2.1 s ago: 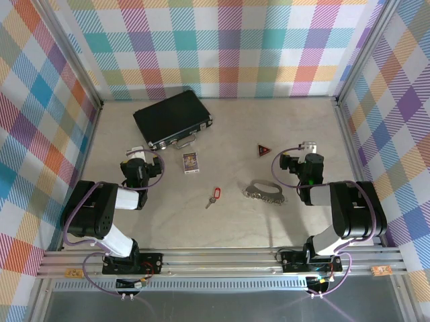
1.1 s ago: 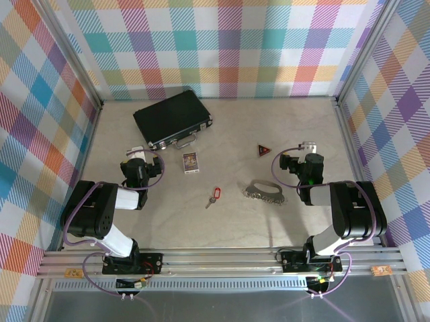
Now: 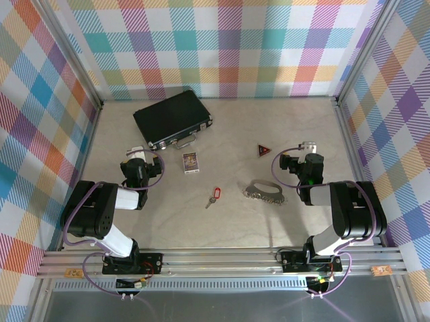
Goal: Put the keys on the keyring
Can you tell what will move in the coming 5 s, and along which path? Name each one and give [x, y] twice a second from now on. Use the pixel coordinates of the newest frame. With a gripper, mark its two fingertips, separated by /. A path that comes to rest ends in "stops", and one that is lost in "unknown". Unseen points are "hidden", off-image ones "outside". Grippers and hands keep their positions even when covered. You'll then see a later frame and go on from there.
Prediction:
robot's left gripper: [131, 161]/[153, 156] [131, 161]/[153, 156] [131, 161]/[153, 156] [127, 155]/[151, 151] [148, 154]/[169, 148] [202, 177]/[219, 179] [228, 189]/[242, 193] [232, 190]/[244, 193] [231, 186]/[243, 189] [224, 181]/[236, 183] [220, 181]/[233, 183]
robot's right gripper: [286, 154]/[309, 154] [286, 154]/[309, 154] [286, 154]/[309, 154] [292, 147]/[316, 150] [282, 147]/[305, 153] [261, 174]/[282, 179] [275, 180]/[295, 190] [275, 187]/[293, 200] [266, 193]/[283, 204] [256, 198]/[273, 207] [266, 189]/[287, 196]

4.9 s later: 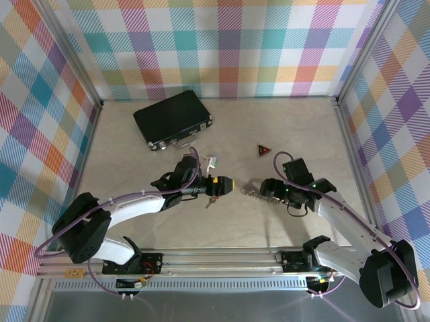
metal keyring plate with small rings: [261, 191] [261, 191] [261, 191] [261, 191] [260, 191] [256, 192] [252, 193] stops
robot's right gripper: [264, 191]/[284, 198] [276, 188]/[294, 195] [276, 193]/[289, 199] [275, 194]/[285, 199] [270, 197]/[279, 201] [258, 201]/[267, 204] [267, 196]/[276, 197] [265, 200]/[272, 200] [266, 202]/[271, 202] stops

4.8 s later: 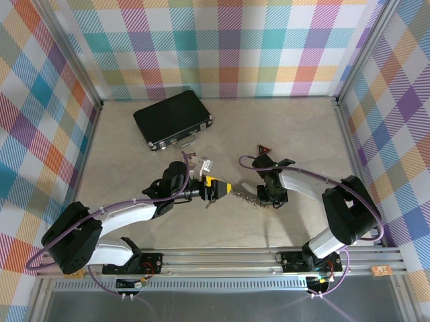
metal keyring plate with small rings: [250, 194] [250, 194] [252, 194] [255, 193] [249, 197] [237, 202] [227, 204] [228, 205] [232, 207] [229, 207] [226, 205]
robot's left gripper: [220, 181]/[230, 185] [220, 182]/[229, 186] [218, 183]/[227, 187] [217, 176]/[226, 184] [216, 175]/[221, 186] [217, 185]/[220, 201] [221, 189]/[223, 198] [223, 192]/[224, 199] [224, 191]/[225, 200] [226, 192]/[226, 198] [226, 196]/[226, 196]
robot's right gripper: [267, 204]/[269, 204] [268, 204]/[270, 203] [268, 203]/[268, 203] [258, 183]/[258, 183] [242, 183]/[242, 183] [233, 187]/[233, 187] [230, 193]/[230, 193] stops

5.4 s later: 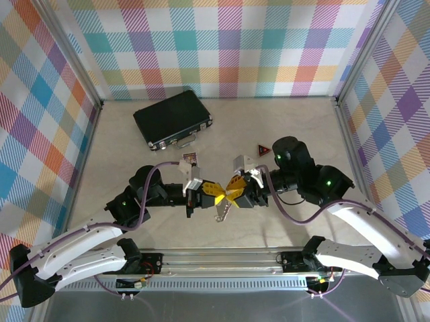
metal keyring plate with small rings: [223, 205] [222, 203] [221, 202] [221, 207] [220, 215] [220, 210] [219, 210] [219, 212] [217, 213] [218, 217] [216, 214]
robot's left gripper: [225, 193]/[225, 194] [219, 193]/[219, 194] [218, 193]/[218, 194] [218, 197]/[218, 198] [220, 205]/[220, 205] [218, 203]/[218, 204] [214, 204]/[214, 205] [214, 205]/[214, 205] [215, 205]/[215, 206] [215, 206]/[215, 206] [216, 202]/[217, 205]
robot's right gripper: [227, 198]/[227, 191] [230, 197]/[230, 188] [227, 199]/[226, 189] [229, 199]/[229, 189] [235, 203]/[236, 192] [233, 206]/[234, 193] [230, 206]/[230, 193] [224, 210]/[223, 200] [220, 208]/[220, 201] [219, 205]/[219, 205] [220, 205]/[220, 205]

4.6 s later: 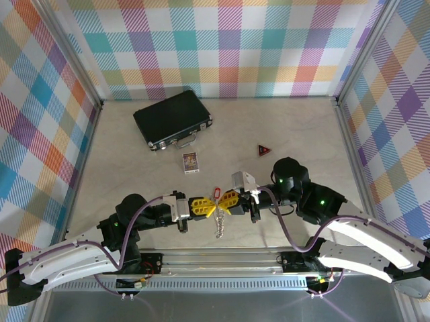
metal keyring plate with small rings: [219, 217] [216, 213] [218, 214] [217, 210] [208, 201] [200, 201] [191, 198] [194, 203] stops
robot's left gripper: [215, 205]/[215, 206] [216, 202]/[217, 205] [217, 203]/[217, 204] [216, 201]/[216, 202] [205, 193]/[205, 193] [197, 191]/[197, 192] [190, 193]/[190, 193] stops
robot's right gripper: [219, 205]/[219, 205] [220, 205]/[220, 205] [220, 206]/[220, 206] [219, 210]/[220, 192] [226, 179]/[239, 161] [216, 190]/[230, 185] [210, 204]/[220, 199] [211, 200]/[219, 197] [213, 199]/[218, 197] [213, 198]/[218, 196] [210, 199]/[216, 196]

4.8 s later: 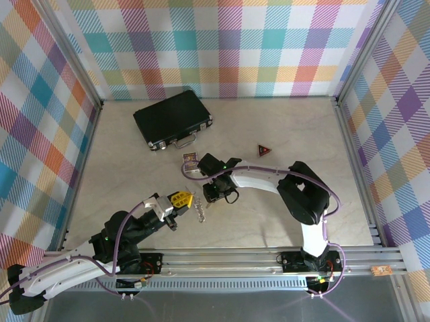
metal keyring plate with small rings: [198, 205] [196, 203] [196, 203] [201, 206] [202, 207] [192, 206] [192, 208] [187, 207] stops
key with red tag: [214, 197] [214, 198] [215, 198] [216, 199] [216, 199] [216, 199] [216, 199] [216, 199] [216, 198] [224, 203] [240, 212]
robot's left gripper: [192, 194]/[192, 195] [192, 195]/[192, 196] [196, 196]/[196, 196] [197, 198]/[197, 198] [198, 198]/[198, 199] [187, 197]/[187, 197] [184, 198]/[184, 198] stops
robot's right gripper: [210, 198]/[217, 195] [213, 199]/[218, 196] [217, 198]/[220, 197] [230, 206]/[232, 205] [234, 208]/[240, 204] [213, 203]/[221, 201] [216, 203]/[223, 203] [213, 199]/[219, 199] [215, 198]/[218, 197] [224, 199]/[224, 199] [241, 211]/[241, 211]

